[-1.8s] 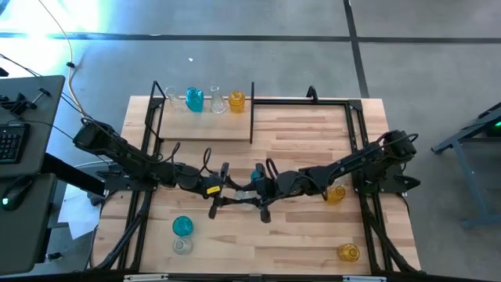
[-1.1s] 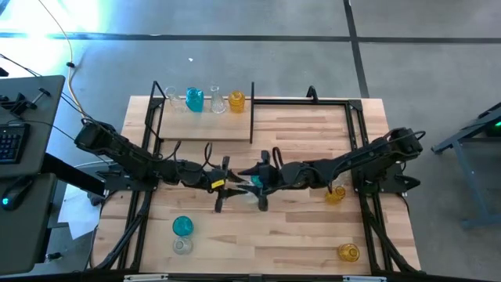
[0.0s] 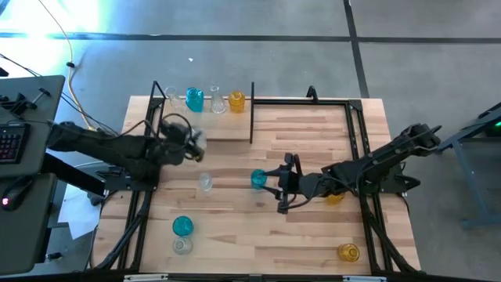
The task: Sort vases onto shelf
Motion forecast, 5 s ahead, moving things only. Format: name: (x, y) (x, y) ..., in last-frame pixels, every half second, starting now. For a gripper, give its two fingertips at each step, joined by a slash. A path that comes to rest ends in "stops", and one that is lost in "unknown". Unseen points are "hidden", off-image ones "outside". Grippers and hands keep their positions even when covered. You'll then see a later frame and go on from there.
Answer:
round clear glass vase: (197, 142) (176, 114) (170, 107) (171, 109) (171, 112) (172, 116) (172, 117) (172, 117) (172, 116) (172, 113) (171, 109)
robot's left gripper: (197, 126)/(201, 130) (176, 110)/(181, 112) (171, 112)/(177, 113) (169, 110)/(177, 111) (169, 105)/(179, 107) (182, 105)/(190, 109) (189, 123)/(189, 123) (182, 120)/(182, 120) (183, 114)/(183, 114) (182, 123)/(182, 123) (173, 122)/(173, 122)

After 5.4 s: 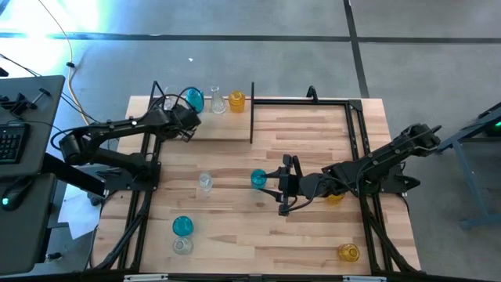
teal glass vase: (258, 179) (258, 179) (258, 179) (258, 179) (258, 179) (256, 180) (251, 178) (236, 168) (205, 133) (194, 123) (195, 123)
robot's left gripper: (172, 120)/(172, 120) (174, 118)/(174, 118) (191, 128)/(191, 128) (215, 143)/(215, 143) (216, 143)/(216, 143) (215, 138)/(215, 138) (210, 133)/(210, 133) (199, 123)/(199, 123) (180, 116)/(180, 116) (173, 116)/(173, 116) (173, 116)/(173, 116)
robot's right gripper: (259, 188)/(260, 178) (259, 189)/(260, 178) (263, 191)/(264, 181) (267, 185)/(269, 176) (260, 180)/(266, 166) (253, 180)/(259, 166) (247, 178)/(248, 174) (229, 166)/(230, 161) (199, 131)/(200, 127) (188, 121)/(189, 116) (190, 122)/(192, 117)

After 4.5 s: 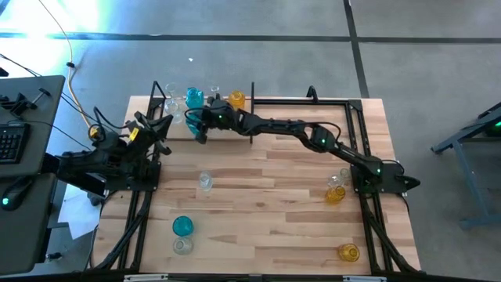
robot's left gripper: (173, 116)/(173, 116) (173, 116)/(173, 116) (173, 116)/(173, 116) (174, 117)/(174, 117) (175, 119)/(175, 119) (180, 121)/(180, 121) (206, 135)/(206, 135) (204, 132)/(204, 132) (199, 123)/(199, 123) (200, 121)/(200, 121) (192, 127)/(192, 127)
robot's right gripper: (188, 121)/(189, 116) (190, 122)/(192, 117) (191, 121)/(194, 114) (186, 118)/(190, 110) (196, 115)/(197, 112) (209, 136)/(209, 136) (245, 137)/(245, 137) (250, 137)/(250, 137) stops

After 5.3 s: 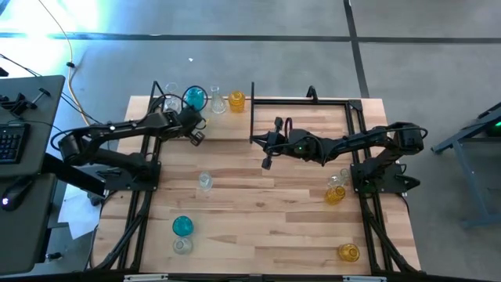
robot's left gripper: (189, 126)/(189, 126) (192, 122)/(192, 122) (197, 125)/(197, 125) (211, 136)/(211, 136) (227, 149)/(227, 149) (241, 162)/(241, 162) (248, 169)/(248, 169) (248, 167)/(248, 167) (229, 159)/(229, 159) stops
robot's right gripper: (250, 138)/(250, 138) (250, 138)/(250, 138) (250, 138)/(250, 138) (253, 144)/(253, 144) (288, 163)/(290, 159) (326, 179)/(337, 171) (340, 178)/(352, 171) (336, 174)/(346, 169) (335, 173)/(342, 169) (333, 175)/(342, 170) (334, 177)/(341, 173)

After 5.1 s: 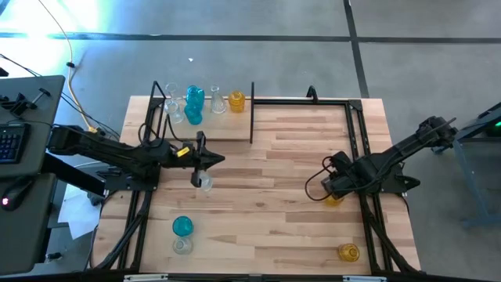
slender clear glass vase: hidden (313, 184) hidden hidden hidden hidden (236, 172) stops
robot's left gripper: (225, 159)/(225, 159) (217, 155)/(217, 155) (215, 151)/(215, 151) (215, 149)/(215, 149) (215, 149)/(215, 149) (215, 150)/(215, 150) (217, 156)/(217, 156) (228, 166)/(229, 171) (231, 162)/(235, 172) (238, 161)/(241, 171) (239, 162)/(241, 169)
robot's right gripper: (333, 176)/(338, 173) (306, 178)/(310, 173) (252, 172)/(253, 165) (237, 170)/(237, 164) (233, 172)/(234, 158) (246, 167)/(246, 157) (260, 167)/(260, 166) (272, 167)/(272, 167) stops

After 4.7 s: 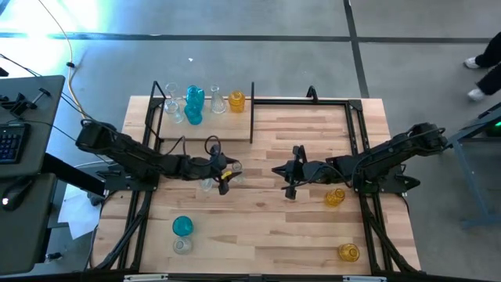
slender clear glass vase: (236, 172) (236, 171) (223, 130) (221, 121) (218, 112) (218, 110) (217, 110) stops
robot's left gripper: (239, 162)/(242, 172) (240, 161)/(242, 166) (223, 120)/(227, 123) (219, 109)/(224, 111) (216, 105)/(221, 107) (215, 103)/(220, 106) (216, 104)/(222, 107) (214, 103)/(221, 107) (212, 102)/(221, 107) (207, 96)/(217, 101) (211, 124)/(215, 128)

